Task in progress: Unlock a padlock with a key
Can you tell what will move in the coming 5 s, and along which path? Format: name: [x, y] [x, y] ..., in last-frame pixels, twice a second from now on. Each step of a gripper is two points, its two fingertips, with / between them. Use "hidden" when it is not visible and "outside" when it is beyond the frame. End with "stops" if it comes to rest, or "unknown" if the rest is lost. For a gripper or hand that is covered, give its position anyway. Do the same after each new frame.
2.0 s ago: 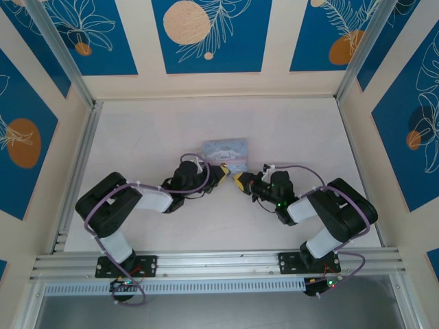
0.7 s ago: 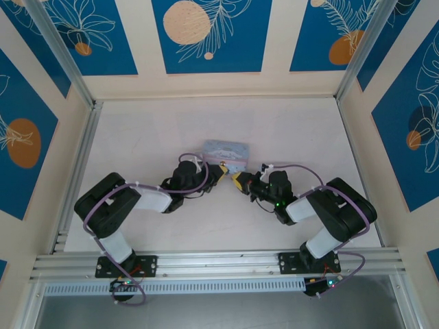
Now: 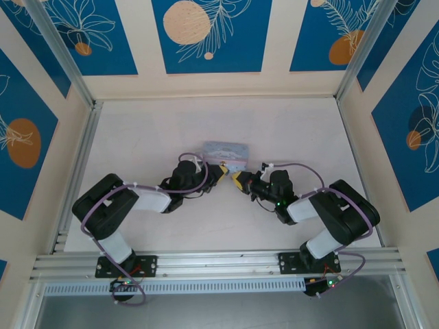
small blue padlock: [227, 171] [227, 170] [226, 168] [224, 167] [224, 167] [224, 168] [223, 166] [221, 162] [222, 168] [223, 176] [223, 178]
small silver keys: [231, 176] [231, 175] [231, 173] [228, 171] [228, 172] [228, 172] [227, 170] [224, 165] [226, 172] [227, 181] [227, 183]
robot's left gripper: [226, 168]/[226, 168] [226, 168]/[226, 168] [227, 166]/[227, 166] [224, 164]/[224, 164] [223, 166]/[223, 166] [223, 166]/[223, 166] [224, 163]/[224, 163] [222, 158]/[222, 158] [223, 169]/[223, 169] [223, 173]/[223, 173] [224, 176]/[224, 176]
robot's right gripper: [236, 173]/[236, 174] [236, 173]/[236, 173] [236, 171]/[236, 171] [232, 168]/[232, 168] [233, 169]/[233, 169] [232, 169]/[232, 169] [232, 166]/[232, 166] [228, 158]/[228, 159] [228, 160]/[229, 170] [237, 169]/[244, 180] [232, 179]/[242, 179]

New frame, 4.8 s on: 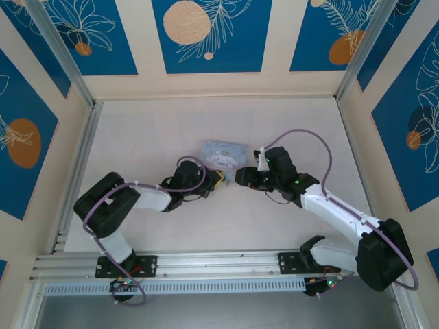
robot's right gripper: [238, 174]/[246, 177] [231, 185]/[239, 182] [229, 187]/[236, 183] [229, 184]/[235, 181] [230, 181]/[232, 180] [230, 180]/[233, 179] [228, 180]/[236, 176] [228, 185]/[236, 181] [232, 181]/[236, 178] [228, 182]/[237, 178] [230, 185]/[244, 183]

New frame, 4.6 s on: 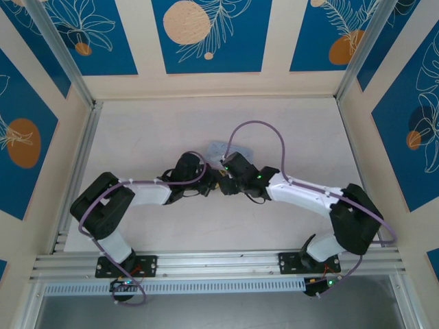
blue cartoon tin box: [229, 160] [228, 160] [226, 159] [224, 157] [222, 153] [222, 153] [221, 152] stops
small blue padlock: hidden hidden hidden [222, 181] [222, 175] [221, 175] [220, 174] stops
small silver keys: hidden hidden hidden [225, 190] [222, 184] [221, 183] [220, 182] [217, 180] stops
robot's left gripper: [226, 176]/[226, 176] [221, 186]/[224, 182] [198, 186]/[215, 175] [186, 184]/[205, 174] [186, 171]/[206, 162] [185, 149]/[205, 142] [186, 149]/[206, 142] [186, 149]/[206, 142] [185, 153]/[204, 146] [184, 150]/[203, 142] [185, 151]/[204, 142]
robot's right gripper: [227, 180]/[238, 176] [229, 188]/[243, 188] [225, 188]/[239, 191] [228, 153]/[240, 159] [234, 179]/[243, 182] [228, 180]/[235, 183] [223, 176]/[229, 179] [221, 175]/[224, 176] [228, 178]/[229, 178] [226, 176]/[232, 178] [217, 169]/[224, 171]

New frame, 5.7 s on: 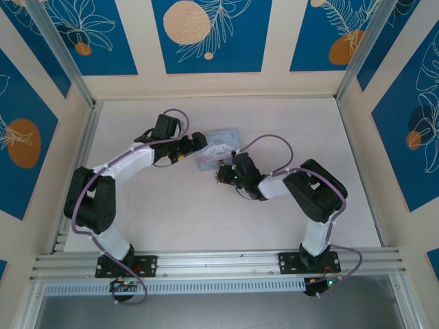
blue cartoon tin box: [218, 149] [224, 157] [227, 160] [230, 161] [231, 161] [232, 161] [234, 159] [236, 157] stops
small blue padlock: [220, 170] [232, 177] [237, 178] [238, 179] [238, 179] [238, 179] [242, 176] [246, 173] [247, 173] [249, 169] [257, 165]
small silver keys: [217, 179] [228, 186] [234, 186] [233, 187] [233, 188] [232, 188] [236, 184] [241, 180] [242, 180] [244, 175] [254, 172]
robot's left gripper: [186, 151]/[204, 142] [183, 152]/[201, 142] [186, 159]/[205, 150] [193, 164]/[215, 161] [193, 165]/[217, 166] [194, 164]/[217, 166] [197, 163]/[220, 164] [199, 162]/[222, 164] stops
robot's right gripper: [222, 169]/[223, 170] [236, 176]/[237, 176] [241, 178]/[242, 179] [242, 179]/[243, 180] [242, 180]/[243, 180] [241, 178]/[241, 179] [247, 172]/[247, 173] [251, 171]/[252, 171] [253, 172]/[253, 172] [254, 167]/[255, 168] [263, 163]/[263, 164]

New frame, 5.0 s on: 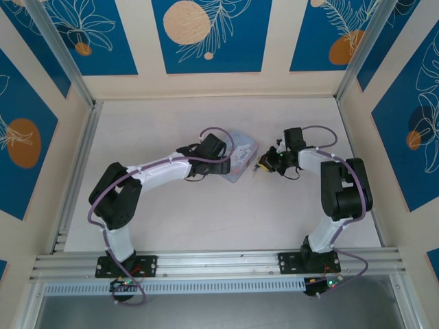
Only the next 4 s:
small blue padlock: [258, 165] [246, 183] [208, 209] stops
small silver keys: [254, 171] [244, 189] [208, 217] stops
robot's left gripper: [202, 162]/[224, 163] [199, 160]/[222, 164] [174, 147]/[200, 146] [168, 155]/[193, 154] [149, 147]/[175, 144] [125, 144]/[154, 143] [112, 161]/[138, 157] [129, 159]/[153, 160] [132, 155]/[155, 156]
robot's right gripper: [263, 164]/[263, 164] [254, 178]/[255, 178] [212, 205]/[212, 205] [219, 202]/[231, 207] [260, 161]/[279, 172] [295, 135]/[318, 146] [294, 159]/[317, 166] [285, 156]/[307, 159] [283, 151]/[305, 153]

